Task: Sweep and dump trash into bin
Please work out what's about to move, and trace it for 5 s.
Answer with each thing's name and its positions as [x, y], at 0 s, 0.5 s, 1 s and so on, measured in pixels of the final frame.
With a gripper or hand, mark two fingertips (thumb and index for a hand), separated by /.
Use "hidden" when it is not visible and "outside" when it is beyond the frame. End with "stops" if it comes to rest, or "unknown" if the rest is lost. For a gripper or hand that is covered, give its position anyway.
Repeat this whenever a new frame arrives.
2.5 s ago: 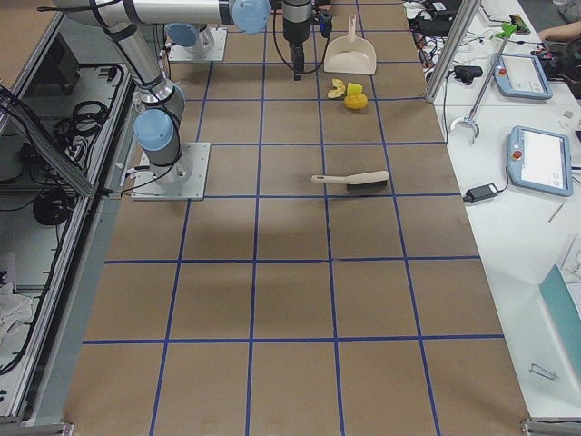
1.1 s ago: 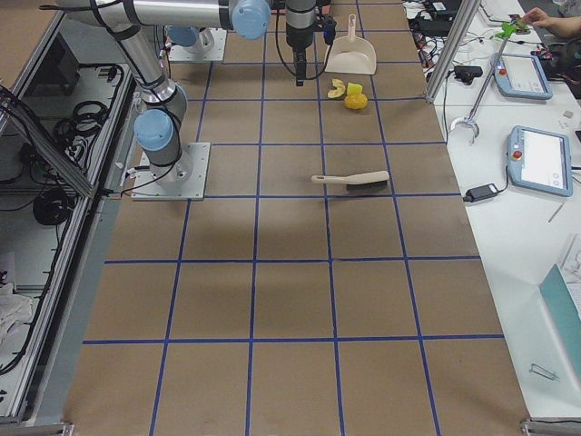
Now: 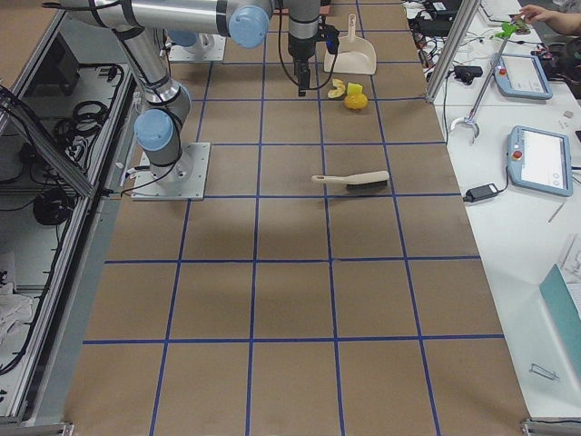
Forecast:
beige hand brush with black bristles: [357, 181] [357, 181] [357, 181] [357, 181] [357, 181] [357, 181] [357, 181] [357, 181] [360, 174] [363, 167] [363, 158]
person's hand: [526, 20]/[517, 15] [526, 21]/[519, 16] [527, 22]/[520, 17] [528, 22]/[521, 17] [529, 23]/[522, 17] [529, 22]/[521, 17] [530, 22]/[523, 18] [532, 23]/[525, 18] [535, 26]/[529, 21] [538, 28]/[533, 24] outside
robot's right gripper: [298, 77]/[302, 96] [302, 105]/[309, 127] [317, 143]/[323, 165] [322, 163]/[326, 185] [320, 173]/[322, 193] [320, 175]/[322, 193] [321, 174]/[323, 192] [321, 178]/[322, 189] [325, 180]/[325, 186] [328, 170]/[329, 175] [328, 154]/[328, 160]

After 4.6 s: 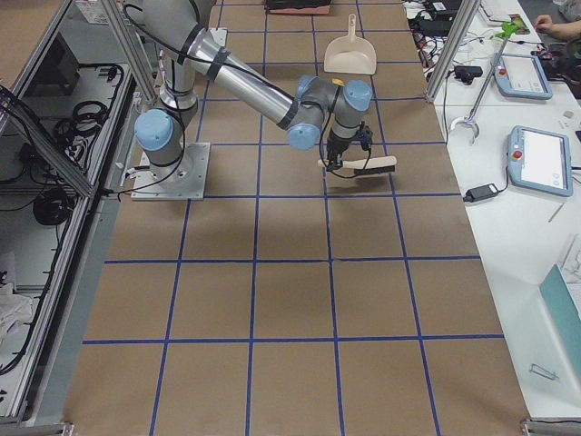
beige hand brush with black bristles: [364, 165] [362, 155] [360, 145] [358, 137] [355, 131] [352, 125] [350, 121] [347, 120] [345, 119] [342, 118] [339, 115]
robot's left gripper: outside outside outside outside [334, 4]/[325, 14] [353, 21]/[336, 28] [355, 27]/[337, 30] [356, 29]/[338, 31] stops
robot's right gripper: [328, 165]/[329, 171] [327, 151]/[328, 157] [324, 139]/[324, 145] [322, 133]/[322, 138] [319, 124]/[319, 130] [316, 118]/[316, 123] [314, 115]/[314, 120] [312, 113]/[311, 118] [310, 111]/[309, 116] [308, 108]/[307, 113] [305, 103]/[304, 108]

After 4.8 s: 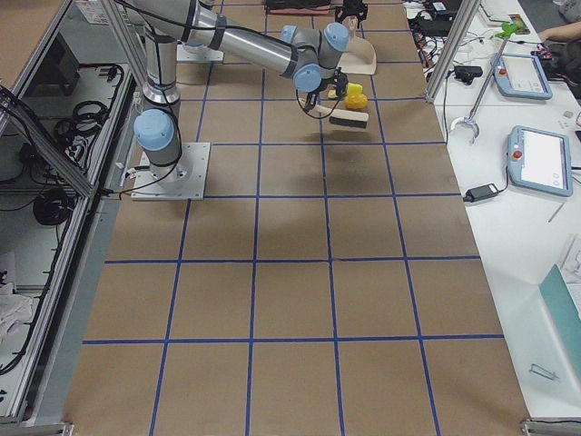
beige hand brush with black bristles: [340, 116] [337, 113] [334, 111] [334, 109] [335, 108] [336, 102] [338, 95] [338, 89] [338, 83] [339, 77] [338, 72]
yellow sponge piece: [354, 89] [354, 89] [354, 89] [354, 89] [354, 89] [354, 88] [353, 87] [354, 83] [355, 78] [356, 73] [358, 67]
orange-yellow lumpy toy food: [356, 102] [356, 102] [356, 102] [356, 102] [356, 101] [358, 98] [359, 94] [361, 90] [362, 85] [363, 81] [364, 78]
robot's right gripper: [307, 106]/[306, 111] [304, 102]/[303, 107] [301, 99]/[300, 103] [301, 98]/[300, 103] [303, 97]/[302, 102] [303, 93]/[301, 98] [307, 83]/[306, 88] [308, 78]/[306, 82] [310, 69]/[308, 73] [310, 64]/[307, 68] [310, 58]/[308, 62]

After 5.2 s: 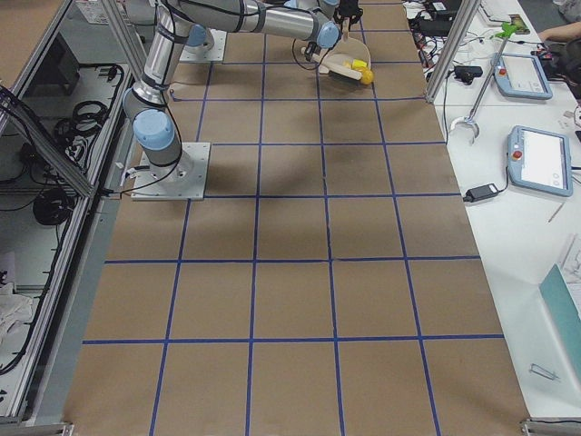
beige hand brush with black bristles: [338, 70] [335, 66] [333, 62] [332, 57] [335, 57] [338, 57] [344, 64] [350, 71] [354, 77] [357, 80] [359, 82]
robot's right gripper: [311, 56]/[308, 60] [310, 50]/[307, 54] [307, 45]/[304, 49] [306, 35]/[303, 39] [307, 30]/[303, 34] [310, 41]/[308, 45] [313, 57]/[312, 61] [317, 69]/[317, 73] [323, 75]/[323, 80] [324, 82]/[325, 86] [328, 81]/[328, 85]

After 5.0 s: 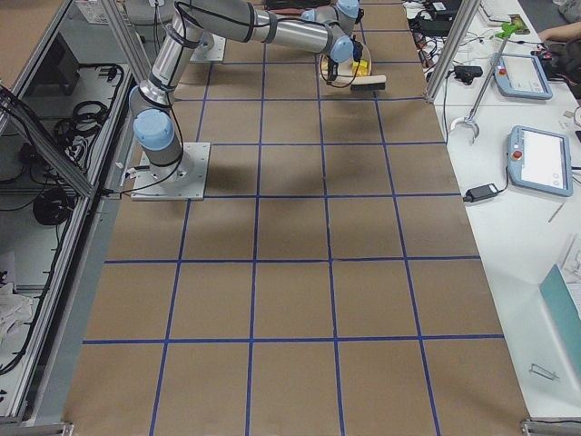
beige hand brush with black bristles: [360, 82] [357, 77] [354, 71] [350, 65] [353, 63] [355, 62] [358, 61] [364, 73] [369, 95] [372, 130] [368, 158]
beige dustpan: [345, 54] [345, 54] [345, 54] [345, 54] [345, 54] [345, 54] [345, 53] [347, 49] [349, 37] [345, 16] [336, 2]
yellow sponge piece: [360, 64] [359, 61] [358, 57] [355, 53] [355, 52] [354, 52] [354, 51] [356, 48] [358, 45] hidden hidden
orange-yellow lumpy toy food: [360, 72] [360, 67] [359, 62] [356, 57] [355, 57] [355, 56] [354, 55] [355, 54] [356, 54] hidden [343, 1]
robot's left gripper: [350, 32]/[344, 32] [350, 32]/[343, 32] [350, 32]/[343, 32] [350, 32]/[344, 32] [350, 32]/[344, 32] [350, 32]/[343, 32] [350, 32]/[343, 32] [349, 32]/[343, 32] [349, 25]/[342, 26] [345, 9]/[338, 10] outside
robot's right gripper: [328, 80]/[328, 84] [329, 75]/[329, 79] [324, 68]/[324, 72] [319, 57]/[318, 61] [318, 51]/[316, 55] [321, 52]/[320, 57] [326, 57]/[326, 61] [331, 69]/[332, 73] [334, 90]/[335, 95] [334, 127]/[334, 133] [330, 154]/[331, 160]

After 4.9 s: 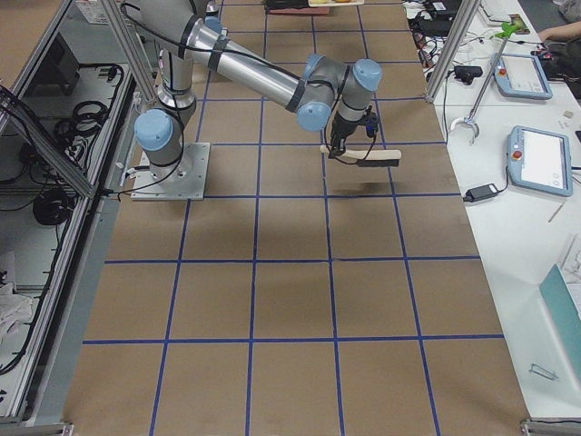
beige hand brush with black bristles: [368, 156] [368, 165] [368, 173] [367, 179] [365, 182] [363, 184] [360, 185] [358, 183] [356, 182] [354, 183] [352, 184]
beige dustpan: [336, 2] hidden hidden hidden hidden hidden hidden hidden [338, 5] [341, 16] [346, 34]
robot's left gripper: outside outside outside outside outside outside outside outside outside outside [353, 10]/[346, 10]
robot's right gripper: [331, 151]/[331, 157] [329, 167]/[330, 173] [331, 172]/[331, 178] [332, 175]/[333, 181] [330, 175]/[331, 181] [327, 179]/[327, 185] [324, 178]/[324, 184] [322, 175]/[323, 180] [319, 175]/[319, 181] stops

